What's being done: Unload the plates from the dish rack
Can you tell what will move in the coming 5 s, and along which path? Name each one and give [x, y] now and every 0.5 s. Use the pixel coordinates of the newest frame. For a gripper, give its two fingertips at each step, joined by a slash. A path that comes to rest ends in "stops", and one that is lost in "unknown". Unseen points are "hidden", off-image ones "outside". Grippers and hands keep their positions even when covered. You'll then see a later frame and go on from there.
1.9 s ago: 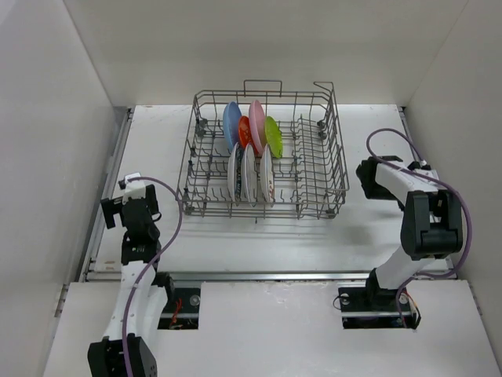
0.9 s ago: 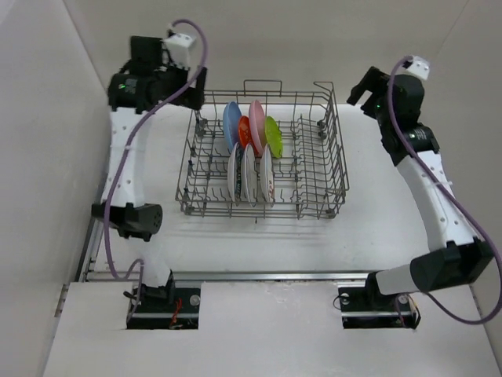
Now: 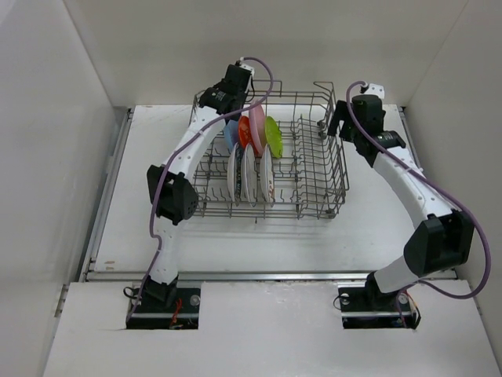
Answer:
grey wire dish rack: [263, 153] [263, 153] [263, 155] [263, 156] [262, 156] [240, 155] [222, 154] [220, 153] [253, 152] [276, 150] [284, 149]
blue plate: [232, 127] [232, 127] [230, 130] [230, 116] [199, 99] [135, 140] [150, 154] [141, 126] [131, 131] [146, 154] [168, 175]
white plate with dark green lettered rim: [235, 172] [235, 172] [233, 175] [233, 176] [232, 176] [211, 175] [196, 174] [195, 174] [224, 172] [246, 169] [253, 168]
white plate with black emblem: [249, 174] [249, 174] [249, 175] [249, 176] [248, 177] [228, 176] [211, 175] [209, 174] [239, 172] [261, 170] [268, 169]
white plate with orange sunburst: [267, 174] [267, 174] [267, 175] [267, 176] [266, 177] [246, 176] [230, 175] [229, 174] [258, 173] [279, 170] [285, 169]
pink plate: [257, 127] [257, 127] [256, 130] [255, 130] [254, 131] [236, 130] [221, 129] [220, 128] [247, 128] [268, 126] [275, 126]
small orange plate: [246, 136] [246, 136] [245, 138] [244, 138] [243, 138] [225, 137] [211, 136] [209, 135] [236, 134] [256, 133] [263, 132]
small lime green plate: [273, 137] [273, 137] [272, 138] [271, 138] [271, 139] [253, 138] [239, 137] [238, 137] [264, 136] [283, 134] [289, 134]
robot's left gripper: [220, 110]/[229, 113] [223, 114]/[227, 115] [219, 111]/[223, 112] [214, 95]/[217, 97] [192, 75]/[194, 76] [100, 134]/[103, 134] [121, 154]/[123, 153] [109, 126]/[111, 125] [89, 130]/[91, 129] [120, 164]/[122, 163] [143, 174]/[146, 173]
robot's right gripper: [334, 126]/[360, 132] [334, 133]/[359, 138] [333, 133]/[358, 138] [330, 132]/[356, 136] [311, 134]/[336, 136] [289, 137]/[313, 136] [289, 127]/[306, 127] [295, 134]/[306, 135] [321, 132]/[332, 131] [356, 128]/[357, 128] [349, 119]/[377, 120]

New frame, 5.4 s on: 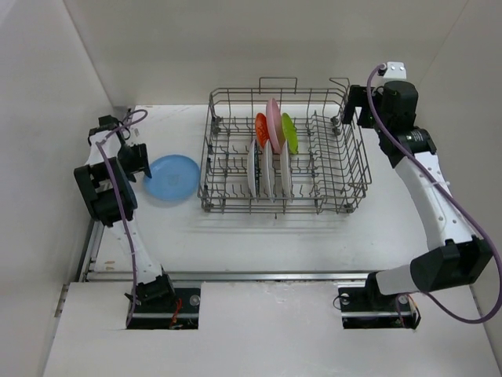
robot's left gripper: [138, 180]/[151, 176] [215, 103]/[242, 118] [242, 145]/[264, 164] [248, 156]/[257, 163] [248, 156]/[255, 161] [250, 147]/[256, 152] [247, 127]/[248, 128] [239, 127]/[253, 135] [239, 122]/[265, 132] [261, 110]/[286, 122] [255, 104]/[281, 117]
robot's right gripper: [346, 108]/[375, 109] [336, 117]/[363, 122] [327, 138]/[351, 143] [334, 136]/[360, 142] [344, 130]/[372, 136] [344, 135]/[372, 140] [346, 132]/[372, 138] [347, 130]/[374, 135] [346, 122]/[374, 127] [343, 128]/[370, 133] [346, 117]/[374, 122]

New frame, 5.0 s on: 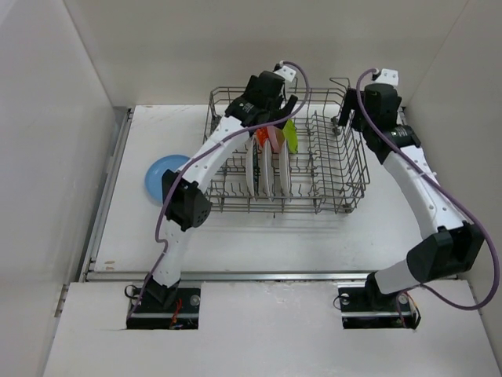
grey wire dish rack: [283, 148] [283, 148] [283, 148] [283, 148] [284, 145] [286, 141] [287, 138] stops
white plate with dark green lettered rim: [252, 167] [252, 167] [252, 167] [252, 167] [253, 166] [255, 160] [257, 141] [260, 117] [243, 145] [245, 198] [261, 229]
white plate with black emblem: [267, 168] [267, 168] [268, 168] [270, 168] [269, 166] [270, 162] [270, 159] stops
white plate with orange sunburst: [285, 168] [285, 168] [285, 168] [285, 168] [286, 166] [288, 162] [288, 159] stops
pink plate: [274, 125] [274, 125] [274, 125] [274, 125] [274, 122] [274, 118] [275, 115] stops
small orange plate: [262, 131] [262, 131] [262, 131] [262, 131] [261, 128] hidden [264, 121] stops
small lime green plate: [289, 133] [289, 133] hidden hidden [289, 128] hidden hidden [290, 123] stops
robot's left gripper: [253, 104]/[280, 117] [173, 83]/[209, 88] [139, 132]/[173, 132] [153, 148]/[186, 148] [175, 161]/[204, 162] [202, 174]/[212, 173] [209, 169]/[211, 169] [207, 169]/[210, 169] [207, 165]/[210, 165] stops
robot's right gripper: [346, 114]/[375, 119] [281, 114]/[303, 109] [248, 147]/[260, 144] [247, 159]/[259, 157] [246, 161]/[247, 161] [251, 151]/[253, 151] [252, 146]/[254, 146] [268, 107]/[269, 107] [242, 152]/[244, 151] [246, 230]/[247, 229] [250, 248]/[252, 244]

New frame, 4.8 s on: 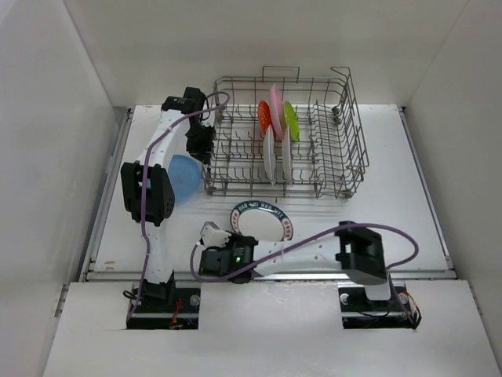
grey wire dish rack: [286, 135] [286, 135] [286, 135] [286, 135] [286, 135] [275, 139] [275, 140] [275, 140] [275, 140] [279, 138] [281, 137]
white plate with dark green lettered rim: [261, 225] [260, 234] stops
white plate with black emblem: [269, 156] [269, 156] [269, 156] [269, 156] [269, 156] [258, 156] [259, 156] [258, 152] [268, 124] [257, 192] [257, 222]
white plate with orange sunburst: [287, 156] [287, 156] [287, 156] [287, 156] [287, 156] [276, 158] [277, 159] [277, 159] [277, 159] [281, 158] [283, 157]
robot's left gripper: [208, 163]/[210, 163] [204, 161]/[216, 162] [210, 118]/[236, 126] [254, 127]/[276, 144] [260, 139]/[272, 148] [255, 143]/[259, 145] [257, 140]/[261, 142] [256, 137]/[260, 139] [254, 97]/[257, 98] [246, 158]/[247, 159] [255, 206]/[257, 208]
robot's right gripper: [251, 239]/[251, 237] [233, 256]/[246, 236] [242, 171]/[271, 160] [345, 111]/[374, 123] [350, 124]/[377, 135] [344, 133]/[365, 141] [350, 133]/[351, 134] [351, 134]/[351, 134] [351, 133]/[351, 133] [353, 131]/[354, 131] [355, 129]/[355, 129]

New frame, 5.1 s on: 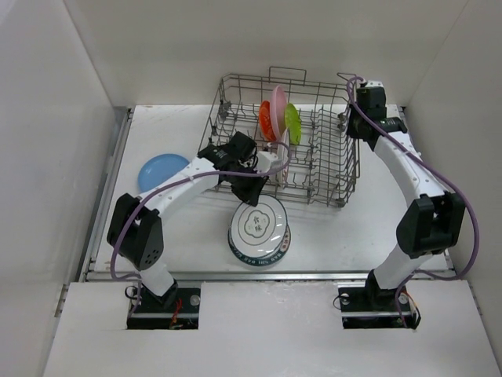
grey wire dish rack: [281, 137] [282, 138] [284, 138] [286, 135] [288, 136] stops
white plate with black emblem: [258, 225] [258, 233] [260, 236] stops
white plate with orange sunburst: [283, 157] [284, 157] [287, 158] [289, 156] [291, 157] [293, 158] [294, 155] [300, 135] [298, 136] [281, 186] [267, 229]
robot's left gripper: [255, 203]/[257, 205] [245, 195]/[261, 214] [226, 158]/[249, 173] [195, 142]/[219, 147] [212, 165]/[214, 165] [214, 169]/[216, 169] stops
robot's right gripper: [355, 130]/[356, 130] [356, 128]/[357, 128] [357, 128]/[357, 128] [358, 121]/[358, 121] [339, 90]/[369, 89] [291, 128]/[309, 125] [291, 146]/[291, 146] [292, 125]/[293, 125] [283, 134]/[283, 134] [248, 222]/[249, 222] [240, 247]/[251, 230]

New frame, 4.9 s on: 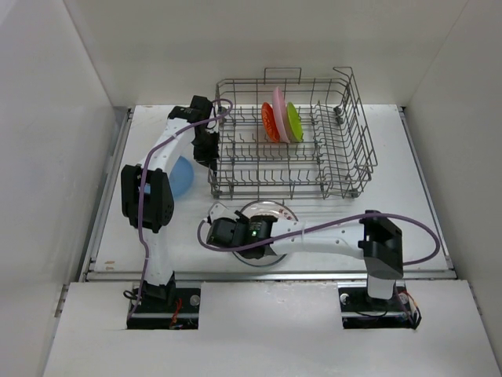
pink plate: [281, 115] [281, 115] [281, 115] [281, 115] [281, 115] [281, 115] [275, 104] [260, 101] [277, 140] [262, 160] [250, 168]
robot's left gripper: [215, 169]/[217, 169] [215, 169]/[217, 169] [215, 168]/[217, 168] [215, 169]/[216, 169] [215, 169]/[216, 169] [215, 169]/[216, 169] [215, 169]/[216, 169] [209, 152]/[229, 154] [192, 134]/[218, 131] [211, 148]/[235, 147] [219, 154]/[230, 154]
robot's right gripper: [245, 242]/[253, 231] [227, 234]/[244, 213] [262, 102]/[278, 101] [261, 120]/[274, 119] [267, 94]/[284, 93] [271, 119]/[273, 119] [275, 87]/[278, 86] [258, 117]/[262, 115] [269, 169]/[271, 166] [258, 182]/[259, 179] [250, 186]/[251, 184]

